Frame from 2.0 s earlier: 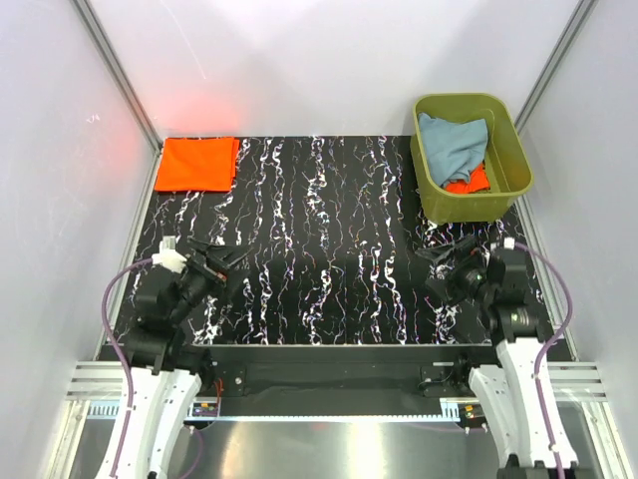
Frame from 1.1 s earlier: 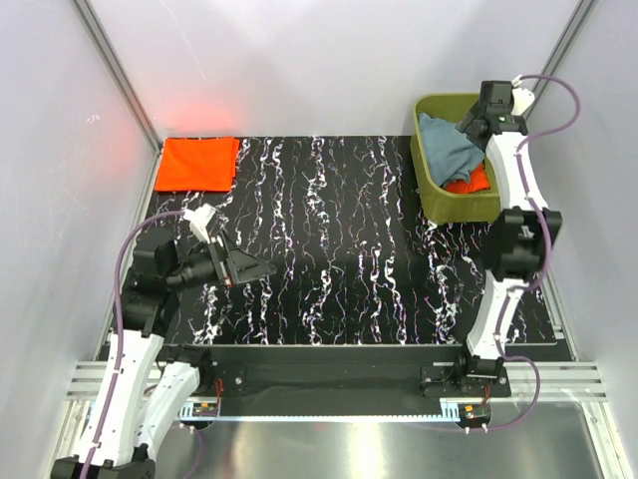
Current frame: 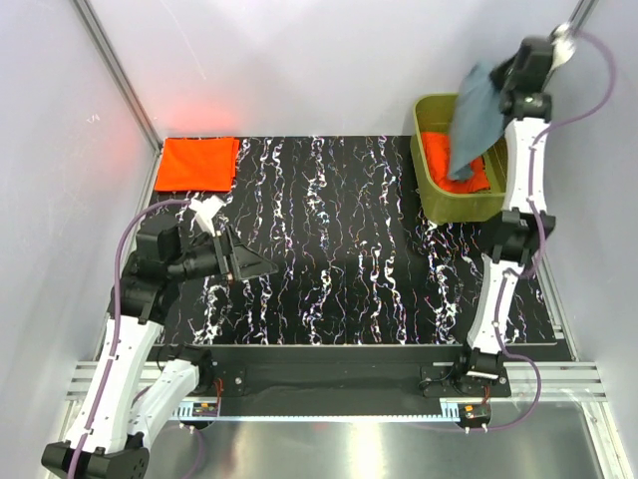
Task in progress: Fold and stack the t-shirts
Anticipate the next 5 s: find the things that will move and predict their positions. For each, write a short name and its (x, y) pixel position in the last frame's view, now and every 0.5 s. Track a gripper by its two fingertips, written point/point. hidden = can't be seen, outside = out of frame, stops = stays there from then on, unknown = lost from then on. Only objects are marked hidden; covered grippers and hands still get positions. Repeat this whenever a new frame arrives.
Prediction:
grey-blue t-shirt: (477, 118) (467, 77) (341, 274) (340, 276) (340, 276) (340, 276) (343, 276) (342, 275) (367, 260) (378, 253) (319, 282)
olive green plastic bin: (471, 158) (471, 158) (471, 158) (471, 158) (481, 158) stops
crumpled orange t-shirt: (455, 163) (455, 163) (455, 163) (455, 163) (465, 162) stops
robot's left gripper: (268, 269)/(278, 265) (257, 249)/(271, 244) (243, 267)/(263, 255) (300, 302)/(327, 303) (335, 291)/(366, 303) (347, 272)/(370, 284) (350, 264)/(350, 264) (343, 256)/(343, 256) (342, 251)/(342, 251) (306, 243)/(308, 243) (235, 279)/(269, 272)
robot's right gripper: (497, 69)/(497, 69) (431, 24)/(431, 24) (369, 254)/(396, 266) (409, 220)/(437, 228) (443, 206)/(473, 218) (435, 211)/(465, 226) (392, 259)/(417, 271) (370, 262)/(383, 268) (394, 232)/(394, 232) (360, 160)/(360, 160) (344, 232)/(375, 235)

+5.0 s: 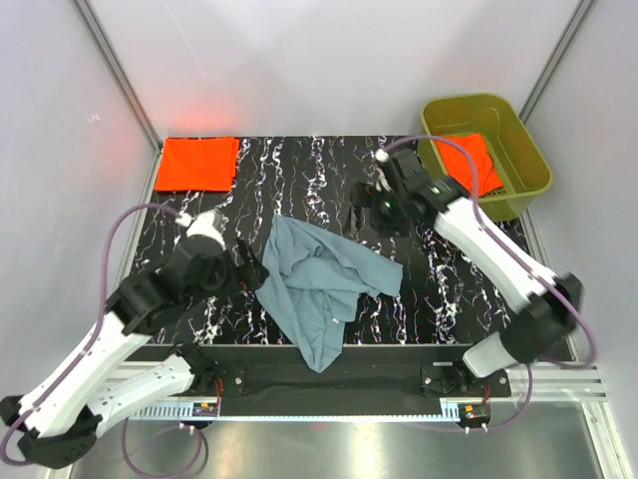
grey-blue t-shirt: (319, 282) (319, 283) (317, 284) (366, 260) (349, 294) (347, 280) (341, 259) (337, 254) (337, 254) (337, 254) (345, 252)
robot's left gripper: (235, 279)/(269, 272) (288, 260)/(317, 265) (294, 263)/(294, 263) (232, 211)/(232, 211) (157, 260)/(157, 260) (174, 258)/(174, 258) (178, 280)/(210, 261) (200, 295)/(234, 279) (210, 276)/(236, 265) (224, 253)/(224, 253) (214, 254)/(239, 242)
robot's right gripper: (344, 232)/(376, 235) (354, 302)/(378, 312) (352, 306)/(352, 306) (414, 238)/(414, 238) (474, 225)/(474, 225) (431, 154)/(431, 154) (372, 120)/(386, 122) (363, 282)/(388, 282) (381, 318)/(391, 321) (378, 311)/(378, 311) (425, 285)/(426, 286)

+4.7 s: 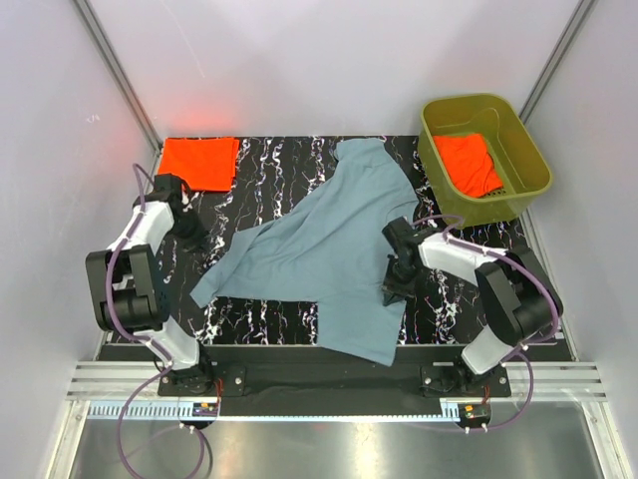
grey-blue t-shirt: (337, 253) (352, 251) (357, 249) (354, 249) (352, 249) (352, 249) (351, 250) (346, 248) (338, 240) (334, 235) (334, 235)
robot's left gripper: (208, 251)/(210, 250) (239, 259)/(266, 252) (262, 278)/(276, 277) (250, 262)/(250, 262) (186, 267)/(215, 252) (208, 322)/(222, 302) (212, 328)/(219, 312) (201, 301)/(201, 301) (187, 280)/(187, 280) (190, 275)/(190, 275) (195, 274)/(195, 274)
robot's right gripper: (387, 303)/(387, 303) (416, 270)/(429, 275) (402, 274)/(412, 279) (401, 295)/(401, 295) (399, 282)/(403, 284) (394, 274)/(400, 277) (395, 273)/(401, 276) (393, 281)/(400, 283) (362, 253)/(369, 255) (415, 281)/(432, 289) (418, 298)/(427, 305)

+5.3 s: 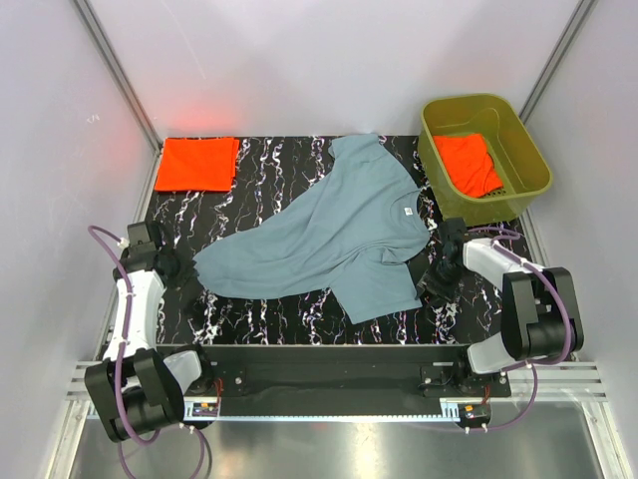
grey-blue t-shirt: (334, 235) (334, 235) (337, 216) (324, 196) (341, 209) (325, 241) (304, 259) (304, 245) (307, 179) (322, 183) (320, 226)
robot's left gripper: (196, 274)/(196, 274) (195, 273)/(195, 273) (187, 249)/(187, 249) (114, 152)/(114, 152) (57, 158)/(57, 158) (151, 168)/(151, 168) (180, 221)/(180, 221) (172, 212)/(172, 212) (98, 102)/(98, 102) outside outside
robot's right gripper: (417, 298)/(426, 305) (416, 302)/(419, 303) (420, 199)/(420, 199) (504, 88)/(504, 88) outside (431, 42)/(431, 42) (389, 122)/(389, 122) (390, 119)/(390, 119) outside outside outside

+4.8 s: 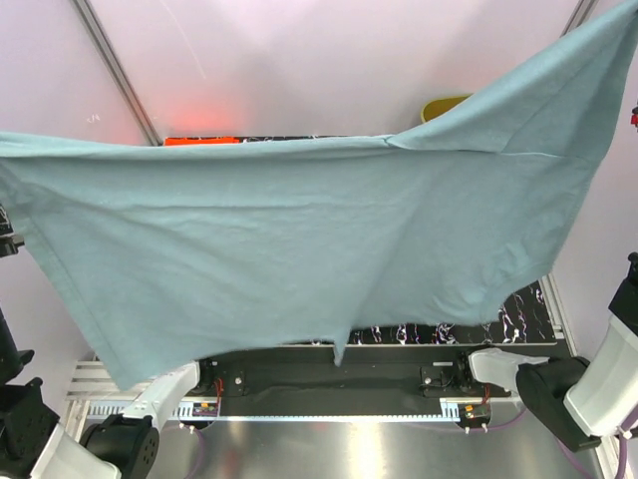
grey-blue t-shirt: (314, 222) (332, 233) (304, 264) stops
robot's left gripper: outside (108, 123)/(108, 123) (167, 202)/(167, 202) (171, 199)/(171, 199) (171, 217)/(171, 217) (174, 232)/(174, 232) (174, 235)/(174, 235) (174, 236)/(174, 236) (161, 246)/(181, 239) (190, 233)/(202, 225) (190, 235)/(199, 227)
robot's right gripper: outside outside (384, 135)/(384, 135) (380, 127)/(380, 127) (382, 155)/(382, 155) (390, 178)/(390, 178) (392, 197)/(392, 197) (395, 206)/(395, 206) (386, 222)/(406, 230) (369, 175)/(388, 179) (367, 168)/(381, 172)

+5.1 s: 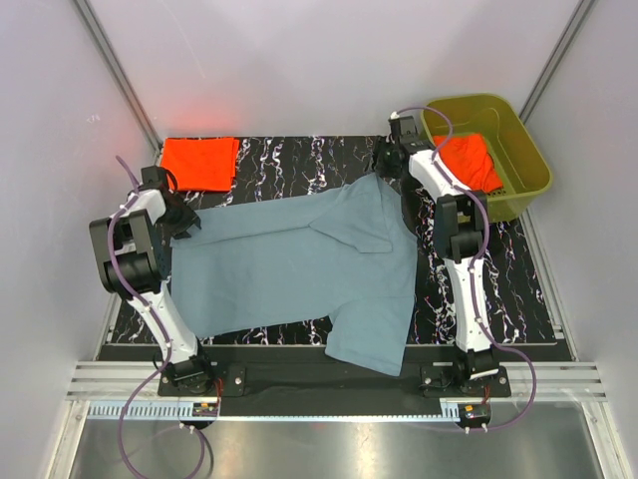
robot's left gripper: (190, 235)/(199, 227) (188, 235)/(197, 228) (181, 235)/(194, 224) (206, 242)/(221, 233) (209, 250)/(222, 242) (172, 254)/(183, 243) (169, 258)/(179, 246) (170, 260)/(180, 249) (170, 258)/(180, 246) stops
robot's right gripper: (366, 172)/(380, 175) (389, 181)/(389, 181) (389, 176)/(407, 180) (351, 226)/(368, 226) (359, 244)/(379, 244) (380, 233)/(397, 238) (384, 241)/(393, 245) (382, 247)/(391, 251) (383, 246)/(389, 249) (384, 246)/(389, 249) (387, 244)/(387, 244)

